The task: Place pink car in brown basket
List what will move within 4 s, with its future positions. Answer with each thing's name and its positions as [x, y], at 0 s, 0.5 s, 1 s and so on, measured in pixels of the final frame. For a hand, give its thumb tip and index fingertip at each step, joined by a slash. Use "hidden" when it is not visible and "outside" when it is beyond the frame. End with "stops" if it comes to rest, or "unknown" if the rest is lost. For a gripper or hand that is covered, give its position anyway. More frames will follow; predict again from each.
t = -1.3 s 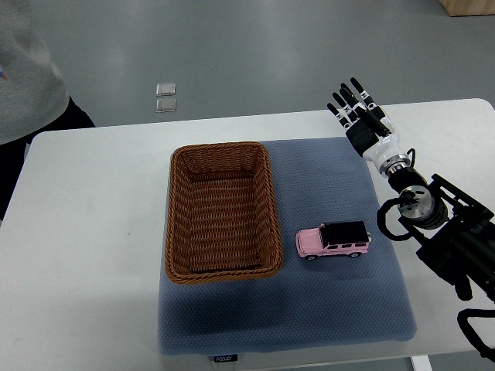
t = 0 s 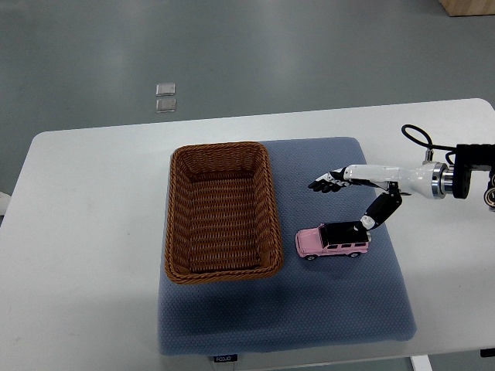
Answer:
pink toy car with black roof: [333, 240] [333, 240] [333, 240] [330, 240] [329, 165] [301, 166] [267, 187] [233, 208] [219, 215]
black and white robot hand: [357, 229]/[311, 187] [350, 253]/[316, 206] [347, 260]/[315, 215] [341, 252]/[321, 223] [342, 177]/[321, 147] [315, 170]/[291, 137] [281, 181]/[253, 143] [247, 191]/[216, 149] [318, 93]/[306, 43]

